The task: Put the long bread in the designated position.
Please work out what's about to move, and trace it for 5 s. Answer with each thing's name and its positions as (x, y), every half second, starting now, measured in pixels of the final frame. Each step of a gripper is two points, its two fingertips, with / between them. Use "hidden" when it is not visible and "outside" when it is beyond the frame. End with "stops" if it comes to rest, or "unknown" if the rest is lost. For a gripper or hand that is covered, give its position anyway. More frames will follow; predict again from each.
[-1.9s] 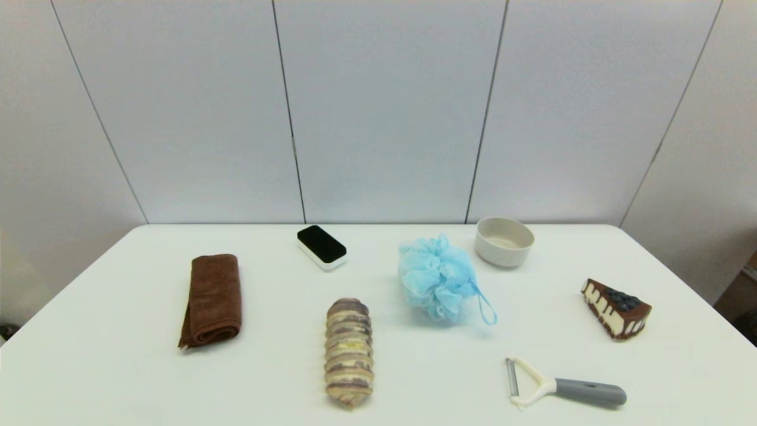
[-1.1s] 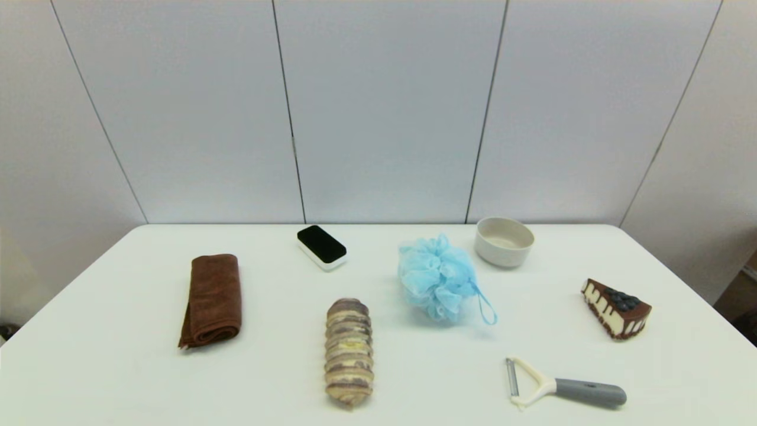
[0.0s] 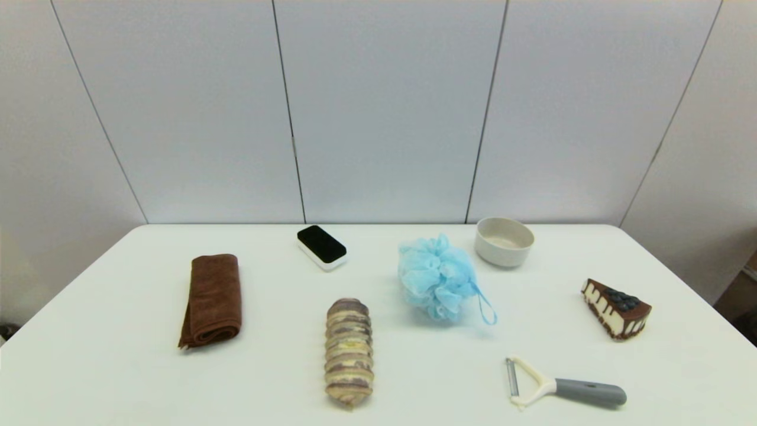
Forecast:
robot's right gripper: outside outside outside outside (684, 82)/(751, 87) (528, 77)/(595, 91) (398, 182)/(469, 185) (356, 270)/(429, 268) (336, 328)/(408, 317) (323, 361)/(395, 349) (323, 375)/(392, 363)

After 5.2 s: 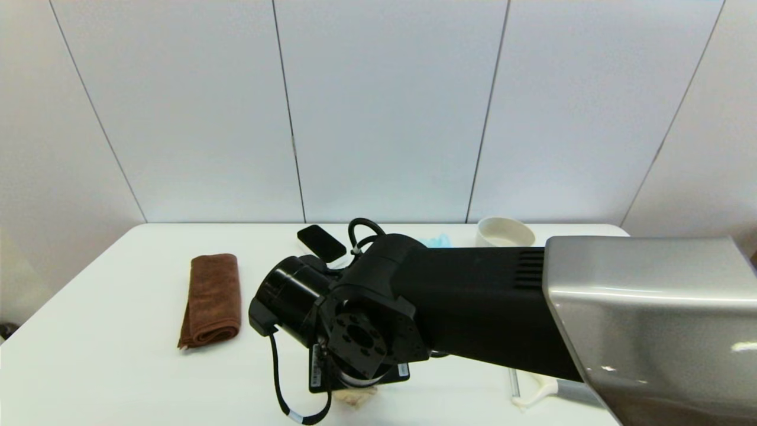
long striped bread: (350, 353) (352, 350) (365, 304) (415, 221) (432, 163) (433, 159) (426, 185) (426, 210) (434, 248) stops
robot's right gripper: (332, 374)/(381, 366) (356, 371)/(359, 370) (372, 318)/(374, 317) (432, 236)/(434, 236) (444, 168)/(447, 168) (445, 174)/(447, 174) (436, 199)/(437, 199) (424, 213)/(441, 208) (418, 207)/(451, 197) (450, 165)/(494, 156) (535, 115)/(591, 110)

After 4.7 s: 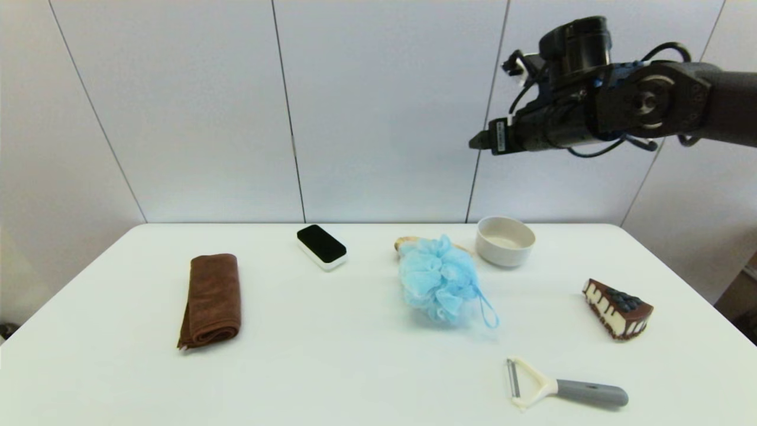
robot's right gripper: (473, 147)/(520, 140) (569, 103)/(630, 99) (644, 60)/(717, 59) (719, 56)/outside outside outside outside outside outside outside outside

